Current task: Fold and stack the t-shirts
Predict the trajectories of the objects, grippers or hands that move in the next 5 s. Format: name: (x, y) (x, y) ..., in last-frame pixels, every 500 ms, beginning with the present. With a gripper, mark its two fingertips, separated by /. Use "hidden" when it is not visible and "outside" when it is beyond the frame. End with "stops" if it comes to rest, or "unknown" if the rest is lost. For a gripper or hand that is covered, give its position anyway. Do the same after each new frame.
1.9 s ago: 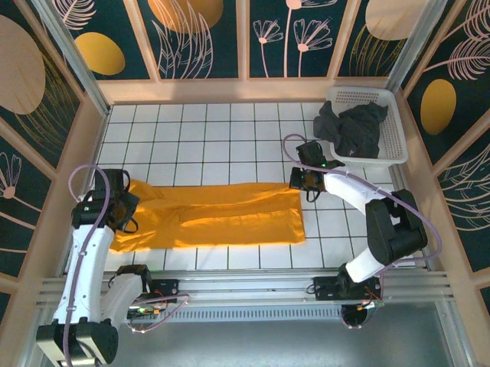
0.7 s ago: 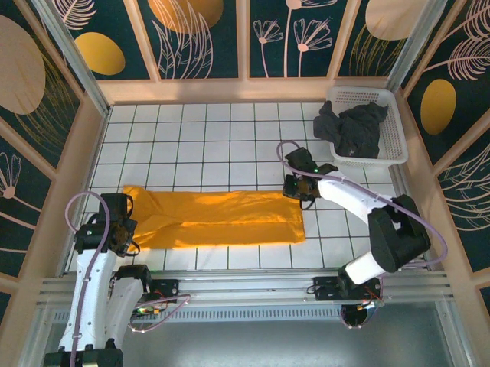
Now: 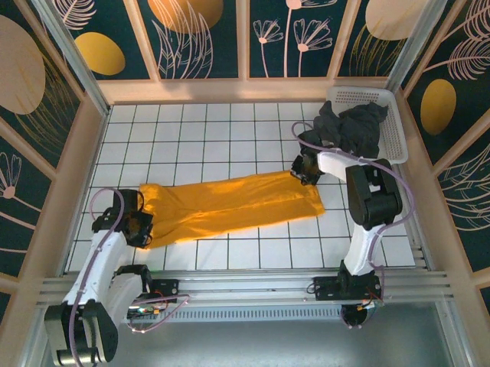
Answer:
orange t-shirt: (227, 208) (227, 206) (227, 206) (234, 194) (240, 181) (241, 180) (240, 180) (238, 182) (233, 182) (223, 182) (216, 182)
robot's left gripper: (146, 230)/(147, 230) (157, 218)/(157, 218) (162, 229)/(162, 229) (165, 225)/(165, 225) (173, 197)/(173, 197) (177, 190)/(177, 190) (181, 204)/(182, 204) (156, 174)/(165, 163) (166, 158)/(169, 155) (141, 167)/(144, 163) (160, 164)/(170, 155)
robot's right gripper: (296, 176)/(300, 179) (294, 170)/(299, 174) (251, 163)/(257, 164) (208, 184)/(213, 185) (223, 157)/(228, 160) (221, 141)/(229, 145) (221, 148)/(229, 151) (242, 161)/(250, 164) (280, 165)/(287, 168) (281, 169)/(289, 171) (261, 163)/(273, 165)

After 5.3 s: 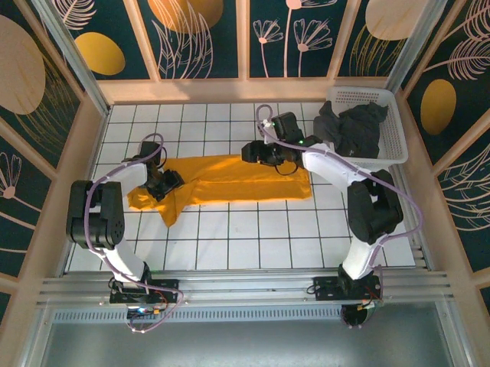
robot's left gripper: (168, 194)/(180, 186) (171, 189)/(182, 182) (179, 189)/(187, 184) (200, 198)/(207, 195) (209, 197)/(216, 193) (168, 194)/(178, 186) (146, 199)/(153, 193) (148, 201)/(155, 196) (152, 197)/(154, 196) (149, 185)/(149, 185) (146, 167)/(146, 167)
robot's right gripper: (242, 157)/(253, 159) (240, 163)/(251, 166) (240, 163)/(251, 166) (241, 166)/(251, 168) (243, 171)/(253, 173) (236, 179)/(247, 180) (227, 181)/(236, 182) (225, 179)/(235, 180) (225, 179)/(234, 180) (225, 178)/(234, 179) (230, 179)/(239, 181)

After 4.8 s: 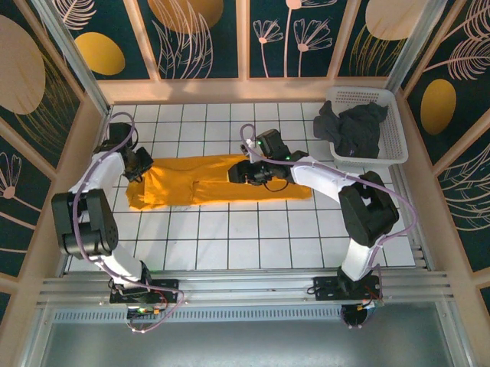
orange t-shirt: (217, 180) (217, 180) (217, 180) (222, 173) (239, 175) (246, 178) (246, 178) (246, 178) (246, 178) (247, 163) (247, 153)
robot's left gripper: (146, 168)/(146, 168) (147, 168)/(147, 168) (138, 161)/(145, 154) (169, 163)/(169, 163) (225, 124)/(225, 124) (244, 117)/(250, 107) (211, 172)/(220, 164) (206, 244)/(218, 238) (219, 245)/(224, 243) (233, 207)/(233, 207) (232, 160)/(232, 160)
robot's right gripper: (228, 179)/(237, 180) (233, 180)/(242, 182) (276, 164)/(280, 165) (291, 166)/(293, 166) (275, 219)/(278, 219) (246, 221)/(257, 221) (266, 237)/(279, 238) (266, 247)/(277, 249) (269, 248)/(276, 249) (267, 218)/(267, 218) (268, 159)/(268, 159)

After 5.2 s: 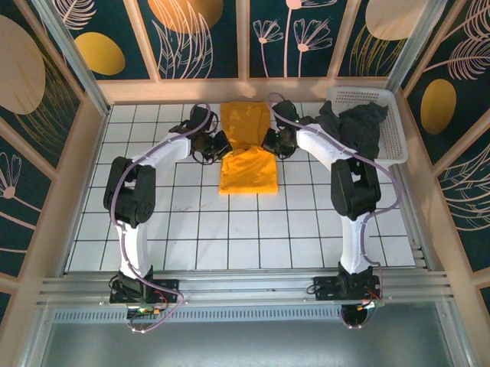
orange t-shirt: (247, 149) (247, 147) (247, 147) (247, 147) (245, 152) (244, 154) (245, 153) (245, 152) (246, 153) (246, 153) (222, 148)
robot's left gripper: (230, 152)/(230, 152) (222, 148)/(233, 139) (211, 191)/(220, 181) (221, 190)/(228, 182) (226, 184)/(226, 184) (215, 215)/(215, 215) (215, 179)/(215, 179) (225, 132)/(225, 132) (216, 137)/(224, 126) (245, 183)/(252, 168) (250, 175)/(253, 167)
robot's right gripper: (268, 150)/(268, 150) (265, 139)/(278, 145) (268, 178)/(281, 184) (268, 184)/(279, 190) (271, 182)/(271, 182) (262, 217)/(262, 217) (264, 186)/(264, 186) (271, 139)/(271, 139) (274, 117)/(286, 125) (288, 159)/(298, 170) (288, 159)/(298, 170)

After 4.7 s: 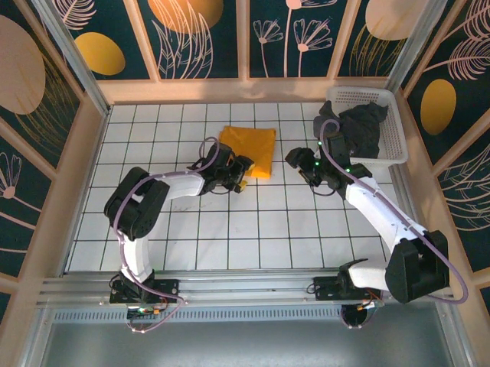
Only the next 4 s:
orange t-shirt: (246, 153) (206, 145) (166, 136) (139, 133) (135, 133) stops
robot's left gripper: (246, 182)/(253, 167) (249, 169)/(249, 169) (188, 153)/(188, 153) (143, 150)/(143, 150) (129, 159)/(141, 138) (116, 164)/(133, 142) (117, 187)/(142, 174) (122, 182)/(148, 173) (124, 171)/(151, 164)
robot's right gripper: (288, 159)/(298, 170) (289, 158)/(299, 169) (287, 153)/(296, 163) (270, 141)/(278, 149) (265, 131)/(277, 142) (320, 119)/(341, 133) (327, 171)/(354, 177) (335, 169)/(361, 175) (336, 165)/(362, 171)

